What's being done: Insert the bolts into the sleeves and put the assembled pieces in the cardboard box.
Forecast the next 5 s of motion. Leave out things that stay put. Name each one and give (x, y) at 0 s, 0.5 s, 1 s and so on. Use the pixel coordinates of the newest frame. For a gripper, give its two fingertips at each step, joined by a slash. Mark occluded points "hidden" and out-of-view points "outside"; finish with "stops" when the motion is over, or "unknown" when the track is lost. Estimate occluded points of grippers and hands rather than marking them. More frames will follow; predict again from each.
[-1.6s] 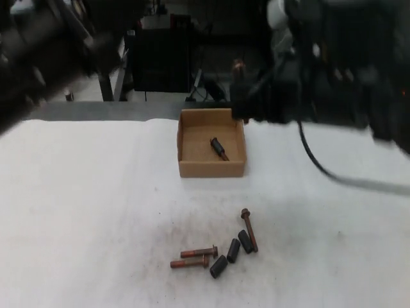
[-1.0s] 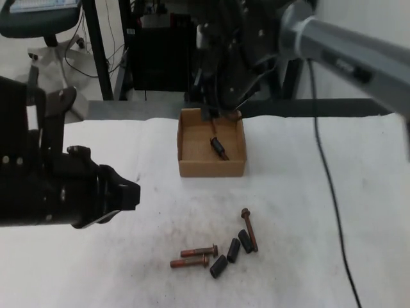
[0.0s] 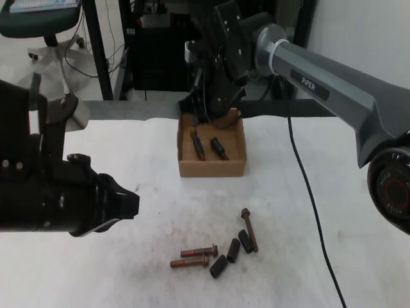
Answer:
rusty bolt: (199, 253) (199, 253) (199, 253) (199, 253) (199, 253) (199, 253) (199, 250) (200, 245) (200, 243) (194, 229) (175, 192)
left gripper: (138, 205)/(135, 196) (156, 214)/(152, 206) (178, 226)/(175, 218) (208, 243)/(210, 234) (205, 247)/(209, 231) (203, 257)/(207, 240) (204, 259)/(209, 242) (207, 252)/(213, 237) (208, 247)/(212, 237) (202, 230)/(204, 222) (182, 185)/(181, 176)
right gripper: (195, 123)/(211, 121) (246, 103)/(261, 99) (303, 121)/(315, 114) (374, 263)/(377, 251) (384, 287)/(386, 274) (385, 293)/(387, 280) (386, 294)/(388, 280) (386, 294)/(388, 280) (386, 294)/(388, 280) (368, 284)/(371, 271) (317, 256)/(323, 243)

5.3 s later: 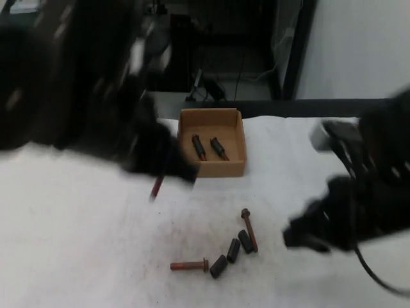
rusty bolt: (163, 170) (112, 232) (108, 234) (104, 247) (102, 252) (102, 253) (102, 253) (102, 253) (102, 253) (102, 252) (117, 226)
left gripper: (170, 158)/(168, 149) (121, 221)/(114, 212) (119, 221)/(111, 211) (116, 235)/(108, 225) (114, 241)/(106, 230) (114, 241)/(106, 231) (114, 241)/(106, 231) (114, 241)/(106, 231) (114, 241)/(106, 231) (114, 241)/(106, 231) (127, 214)/(120, 204)
right gripper: (286, 239)/(293, 227) (240, 182)/(256, 180) (242, 214)/(254, 208) (242, 235)/(255, 228) (243, 243)/(255, 235) (242, 244)/(254, 237) (242, 245)/(254, 239) (241, 246)/(254, 240) (240, 245)/(254, 241) (241, 244)/(252, 241) (252, 234)/(260, 230)

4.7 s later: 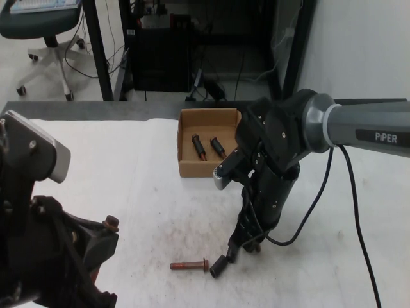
rusty bolt: (102, 252) (127, 209) (151, 165) (176, 122) (151, 185) (134, 227) (131, 236) (128, 245) (126, 251) stops
black sleeve: (246, 240) (245, 237) (243, 234) stops
left gripper: (113, 241)/(106, 230) (137, 196)/(129, 186) (160, 152)/(153, 141) (184, 107)/(177, 96) (160, 175)/(153, 165) (144, 219)/(137, 210) (141, 229)/(134, 220) (138, 239)/(131, 230) (136, 246)/(129, 236) stops
right gripper: (242, 243)/(251, 240) (258, 227)/(266, 223) (273, 212)/(280, 205) (289, 196)/(295, 188) (247, 199)/(259, 196) (224, 206)/(239, 206) (229, 220)/(245, 220) (235, 233)/(250, 235) (238, 241)/(254, 243) (240, 241)/(255, 242) (240, 239)/(255, 238)

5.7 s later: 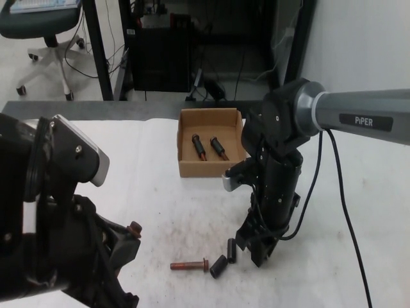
rusty bolt: (126, 251) (127, 247) (128, 243) (128, 243) (128, 242) (132, 228) (189, 119) (217, 54) (231, 60) (234, 80) (236, 96)
black sleeve: hidden hidden hidden hidden hidden hidden (237, 153) (239, 148) (240, 136) (238, 145) (236, 158)
left gripper: (136, 246)/(129, 236) (138, 241)/(131, 231) (139, 236)/(132, 227) (139, 236)/(132, 227) (139, 236)/(132, 226) (143, 220)/(136, 211) (198, 106)/(191, 95) (225, 38)/(217, 27) (238, 42)/(230, 33) (242, 62)/(234, 53) (244, 79)/(236, 69)
right gripper: (243, 237)/(258, 239) (242, 237)/(257, 239) (241, 236)/(256, 240) (242, 236)/(255, 240) (243, 236)/(255, 240) (242, 227)/(253, 231) (233, 175)/(242, 165) (230, 161)/(240, 142) (232, 151)/(242, 130) (230, 157)/(241, 137) (229, 166)/(239, 148)

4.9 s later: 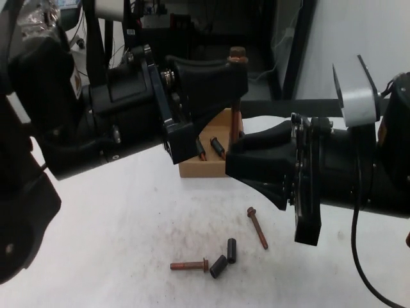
rusty bolt: (236, 96) (236, 96) (240, 110) (239, 134) (235, 150) (232, 162) (229, 133) (224, 111) (217, 123) (213, 132) (208, 138)
black sleeve: (236, 158) (235, 160) (236, 164) (235, 167) (234, 163) (234, 163) hidden hidden (216, 118) (213, 129) (210, 137)
left gripper: (244, 79)/(236, 69) (243, 78)/(236, 69) (247, 93)/(240, 85) (246, 117)/(239, 108) (235, 127)/(226, 111) (215, 110)/(200, 84) (181, 151)/(170, 133) (154, 186)/(145, 176) (151, 204)/(144, 193) (149, 216)/(142, 205) (149, 217)/(142, 206)
right gripper: (229, 165)/(239, 146) (228, 173)/(238, 153) (229, 175)/(240, 155) (228, 178)/(239, 158) (227, 175)/(238, 155) (227, 168)/(237, 149) (223, 133)/(233, 123) (219, 107)/(229, 105) (213, 118)/(223, 116) (215, 128)/(229, 125) (240, 150)/(250, 147)

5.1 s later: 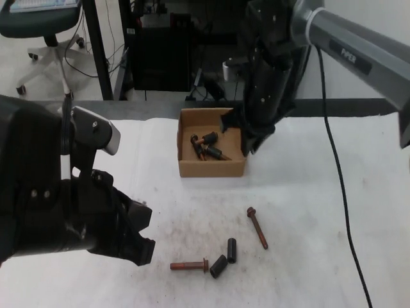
rusty bolt: (258, 228) (258, 228) (258, 228) (258, 228) (258, 228) (258, 228) (258, 228) (259, 227) (271, 195) (290, 144) (329, 111)
left gripper: (149, 217)/(142, 206) (151, 213)/(143, 202) (151, 213)/(143, 202) (151, 211)/(144, 200) (151, 211)/(144, 200) (151, 211)/(144, 200) (151, 211)/(144, 200) (151, 211)/(144, 200) (158, 222)/(153, 211) (170, 239)/(167, 228) (210, 253)/(224, 239)
right gripper: (245, 154)/(254, 151) (243, 199)/(252, 196) (258, 175)/(268, 171) (257, 208)/(268, 203) (251, 217)/(263, 212) (252, 222)/(264, 217) (252, 228)/(264, 223) (254, 229)/(263, 224) (265, 194)/(275, 190) (284, 140)/(294, 137) (322, 105)/(332, 101)

